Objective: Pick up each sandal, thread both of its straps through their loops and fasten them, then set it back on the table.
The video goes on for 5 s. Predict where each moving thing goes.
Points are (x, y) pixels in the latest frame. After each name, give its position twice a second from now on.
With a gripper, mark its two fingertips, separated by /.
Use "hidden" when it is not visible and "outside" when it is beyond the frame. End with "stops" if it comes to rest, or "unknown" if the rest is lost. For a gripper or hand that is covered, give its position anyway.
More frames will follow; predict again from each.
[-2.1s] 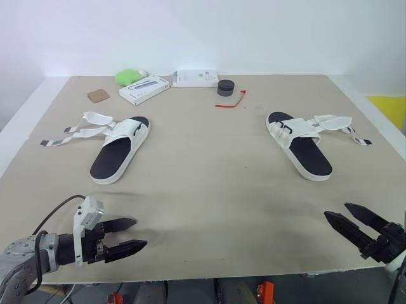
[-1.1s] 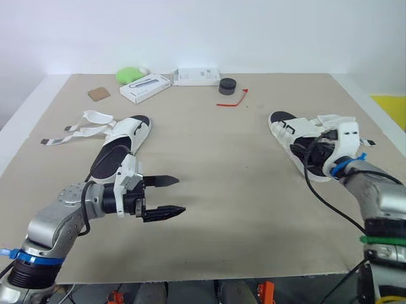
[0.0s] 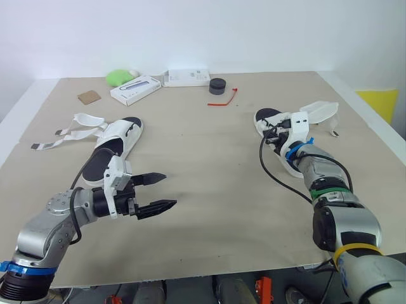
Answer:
white and black sandal: (292, 137) (232, 169) (216, 187) (214, 185) (212, 175) (213, 174) (211, 175) (214, 176) stops
left gripper: (167, 177)/(177, 201) (162, 185)/(167, 213) (169, 183)/(172, 205) (174, 188)/(177, 192) (181, 183)/(182, 187) (178, 175)/(180, 179) (185, 181)/(186, 184) (188, 182)/(188, 186) stops
right gripper: (263, 134)/(273, 127) (220, 183)/(226, 173) (211, 211)/(217, 198) (208, 209)/(214, 197) (204, 196)/(210, 185) (202, 195)/(209, 184) (201, 197)/(208, 186) (204, 198)/(211, 187) (200, 199)/(208, 187) (215, 160)/(220, 147) (209, 141)/(212, 141)

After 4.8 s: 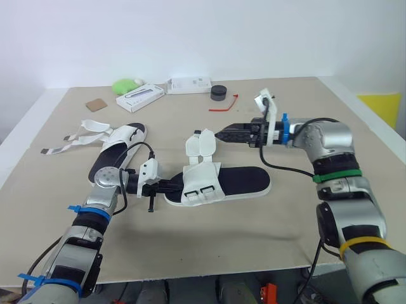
white and black sandal: (213, 179) (214, 179) (214, 179) (217, 183) (219, 187) (221, 190) (224, 192) (227, 193) (228, 194) stops
left gripper: (186, 184)/(187, 188) (187, 185)/(188, 189) (188, 185)/(188, 189) (189, 186)/(190, 190) (191, 187)/(192, 191) (193, 189)/(193, 192) (194, 189)/(194, 193) (195, 190)/(195, 194) stops
right gripper: (214, 135)/(217, 134) (200, 151)/(204, 152) (187, 131)/(189, 132) (195, 153)/(197, 153) (203, 175)/(205, 174) (207, 186)/(209, 183) (204, 181)/(207, 174) (202, 175)/(206, 165) (197, 179)/(201, 172) (192, 186)/(195, 183) (187, 192)/(189, 193)

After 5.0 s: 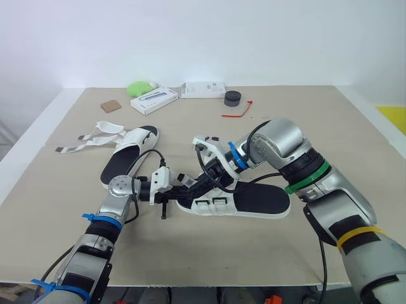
white and black sandal: (230, 196) (231, 195) (231, 194) (233, 196) (237, 198) stops
right gripper: (187, 192)/(189, 193) (190, 177)/(192, 175) (209, 181)/(213, 177) (225, 182)/(226, 181) (275, 184)/(282, 154) (241, 217)/(250, 197) (231, 243)/(240, 230) (211, 236)/(222, 221) (205, 234)/(216, 222) (215, 213)/(221, 209) (224, 194)/(227, 195)

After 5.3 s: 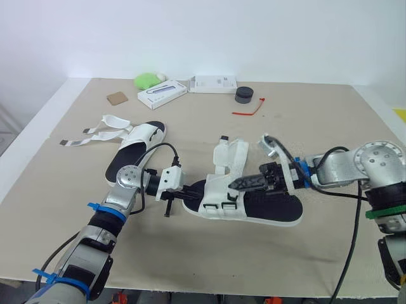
white and black sandal: (239, 196) (239, 196) (239, 197) (239, 198) (240, 199) (240, 200) (241, 201) (242, 201) (243, 201) (243, 201) (245, 204)
right gripper: (228, 186)/(231, 187) (224, 191)/(227, 192) (222, 195)/(225, 196) (223, 199)/(226, 200) (224, 203)/(226, 203) (224, 215)/(226, 213) (239, 242)/(238, 231) (250, 252)/(249, 231) (227, 236)/(234, 225) (223, 239)/(228, 234) (220, 223)/(223, 222)

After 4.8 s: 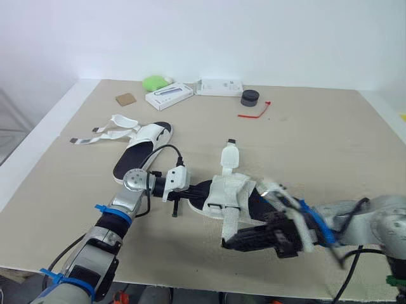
right gripper: (223, 245)/(226, 243) (215, 190)/(219, 191) (222, 170)/(225, 171) (235, 168)/(238, 169) (245, 166)/(248, 169) (242, 162)/(245, 165) (239, 158)/(243, 161) (220, 154)/(224, 156) (210, 142)/(213, 143) (212, 131)/(215, 132) (214, 153)/(212, 143)

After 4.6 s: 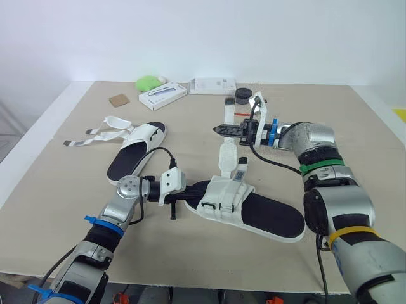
white and black sandal: (241, 200) (242, 204) (243, 208) (245, 208) (246, 209) (248, 210) (248, 210) (249, 209) (249, 208) stops
left gripper: (206, 192)/(205, 196) (207, 191)/(206, 195) (208, 191)/(208, 194) (210, 191)/(209, 194) (210, 191)/(210, 194) (213, 191)/(212, 194) stops
right gripper: (213, 129)/(216, 130) (214, 159)/(211, 146) (218, 185)/(210, 158) (235, 175)/(240, 148) (215, 215)/(222, 205) (203, 219)/(210, 215) (199, 215)/(205, 212) (197, 211)/(201, 210) (194, 208)/(197, 208) (212, 190)/(214, 191) (216, 182)/(219, 183)

